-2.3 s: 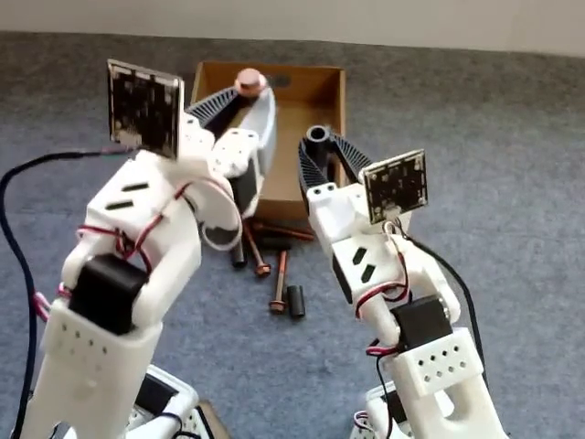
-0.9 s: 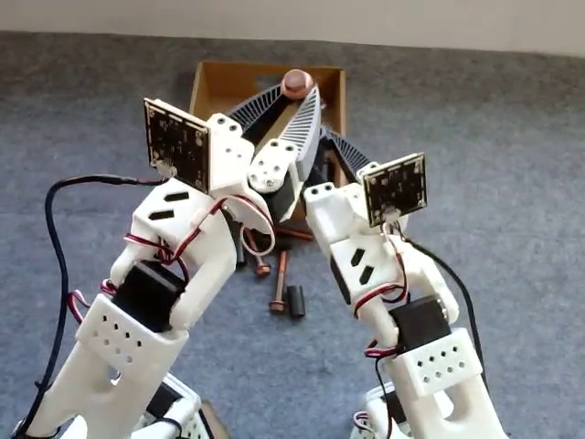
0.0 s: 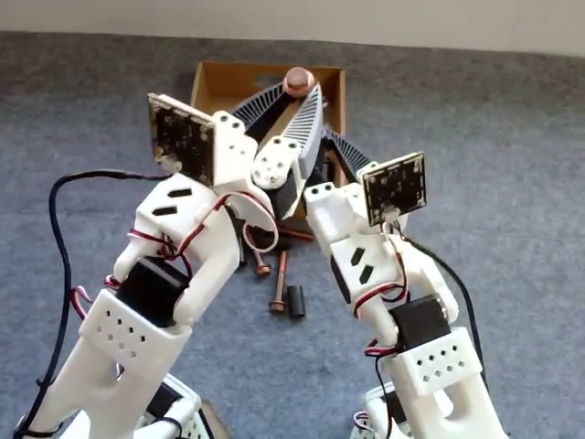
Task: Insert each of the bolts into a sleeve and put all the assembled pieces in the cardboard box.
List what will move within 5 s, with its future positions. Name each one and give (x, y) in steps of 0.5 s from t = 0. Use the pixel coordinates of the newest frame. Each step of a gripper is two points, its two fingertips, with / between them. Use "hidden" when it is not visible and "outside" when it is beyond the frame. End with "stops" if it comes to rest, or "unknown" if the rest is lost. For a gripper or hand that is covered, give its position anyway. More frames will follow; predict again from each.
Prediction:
copper bolt: (298, 93) (308, 101) (311, 112) (309, 119) (306, 125) (309, 139) (309, 145) (316, 146) (322, 137) (307, 118) (303, 132)
black sleeve: (315, 144) hidden hidden hidden hidden (311, 146) (309, 147) (316, 147) (322, 137) (311, 111) hidden
left gripper: (287, 85)/(318, 85) (296, 95)/(324, 99) (298, 108)/(325, 112) (293, 114)/(324, 120) (287, 117)/(323, 125) (272, 131)/(311, 141) (183, 178)/(217, 185) (138, 231)/(168, 236) (153, 267)/(181, 269) (161, 272)/(186, 273) (162, 272)/(187, 274)
right gripper: (303, 142)/(329, 132) (301, 143)/(328, 134) (301, 144)/(329, 137) (299, 145)/(327, 138) (296, 145)/(324, 138) (297, 144)/(326, 136) (296, 145)/(324, 137) (302, 146)/(332, 138) (307, 138)/(337, 132) (295, 122)/(322, 119) (294, 151)/(317, 148)

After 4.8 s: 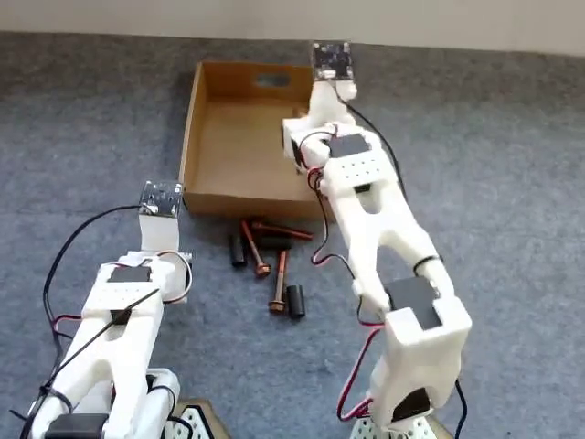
copper bolt: (303, 132) hidden hidden hidden hidden hidden (302, 181) hidden hidden (304, 181) (308, 181)
right gripper: (292, 135)/(317, 133) (296, 175)/(317, 172) (295, 178)/(317, 177) (293, 181)/(317, 179) (291, 184)/(316, 181) (289, 180)/(316, 177) (286, 160)/(314, 157) (279, 180)/(305, 175) (289, 175)/(315, 173) (298, 150)/(325, 149) (293, 166)/(324, 161)

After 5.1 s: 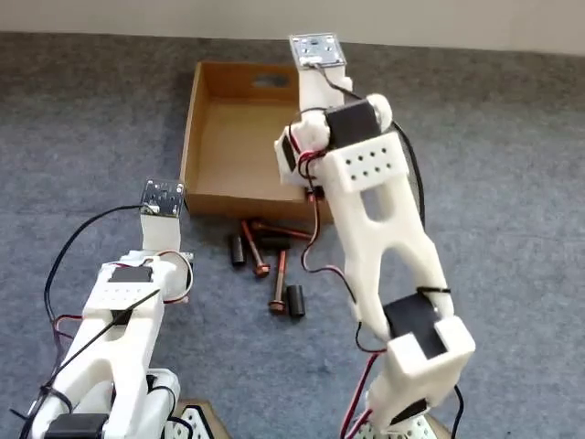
black sleeve: (295, 301) (295, 301) (295, 301) (295, 301) (295, 301) (296, 302) (302, 306) (336, 301) (364, 308) (372, 320) hidden
right gripper: (291, 171)/(323, 166) (297, 209)/(328, 202) (294, 265)/(322, 256) (282, 296)/(307, 285) (285, 301)/(308, 291) (287, 304)/(308, 295) (292, 308)/(311, 299) (326, 299)/(345, 294) (351, 300)/(371, 294) (356, 312)/(377, 305) (355, 323)/(378, 315)

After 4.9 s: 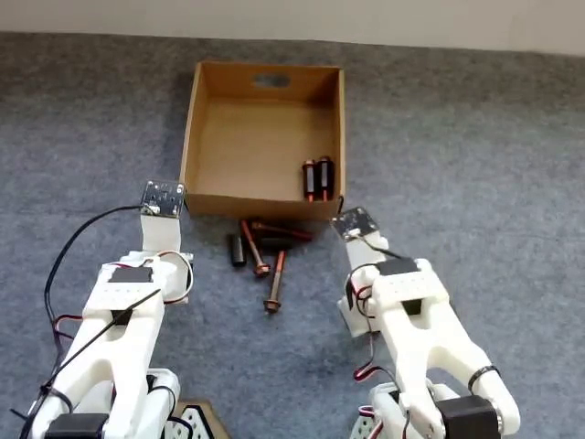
black sleeve: hidden (364, 325) (364, 325) (364, 325) (364, 326) hidden hidden (359, 276) (387, 274) stops
copper bolt: (275, 284) (275, 284) (275, 284) (275, 284) (275, 284) (275, 284) (275, 284) (275, 284) (275, 284) (270, 288) (265, 293)
left gripper: (163, 273)/(187, 274) (163, 273)/(187, 274) (163, 273)/(187, 274) (163, 273)/(187, 274) (163, 273)/(187, 274) (163, 273)/(187, 274) (165, 271)/(189, 274) (188, 268)/(212, 274) (239, 263)/(262, 274) (244, 273)/(266, 284) (249, 283)/(269, 293)
right gripper: (355, 323)/(378, 315) (354, 326)/(376, 318) (353, 327)/(375, 319) (352, 327)/(374, 318) (353, 328)/(374, 320) (351, 310)/(374, 302) (343, 286)/(369, 280) (346, 278)/(373, 274) (372, 273)/(400, 273) stops

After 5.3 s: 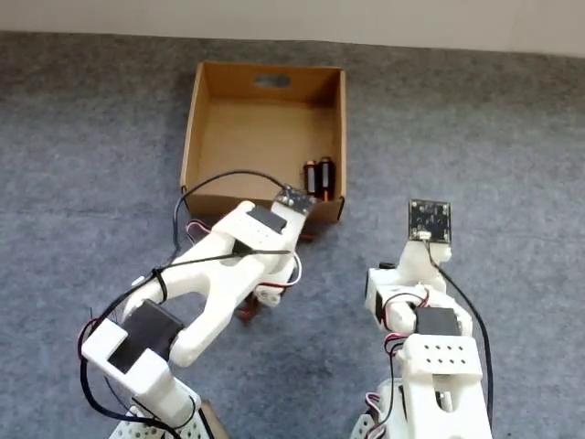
copper bolt: (261, 295) (260, 299) (258, 303) (257, 305) stops
left gripper: (252, 289)/(271, 298) (240, 295)/(260, 306) (228, 301)/(249, 314) (218, 305)/(240, 320) (218, 305)/(240, 316) (219, 307)/(241, 316) (221, 309)/(242, 319) (218, 308)/(239, 317) (206, 291)/(229, 296) (204, 282)/(228, 286) (219, 303)/(237, 312)

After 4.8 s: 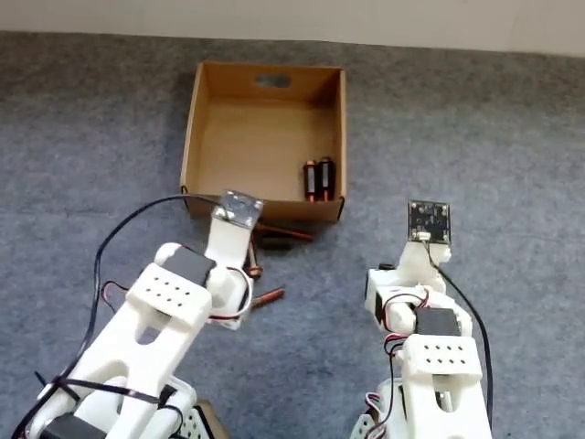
copper bolt: (252, 305) (248, 300) (236, 287) (226, 279) (226, 278) (229, 274) (226, 277) (221, 284) (214, 288) stops
left gripper: (216, 296)/(238, 305) (213, 298)/(228, 305) (196, 275)/(211, 279) (193, 265)/(209, 262) (206, 269)/(222, 262) (208, 263)/(223, 255) (207, 264)/(222, 258) (204, 270)/(220, 266) (204, 273)/(219, 272) (207, 275)/(222, 277) (214, 277)/(227, 284)

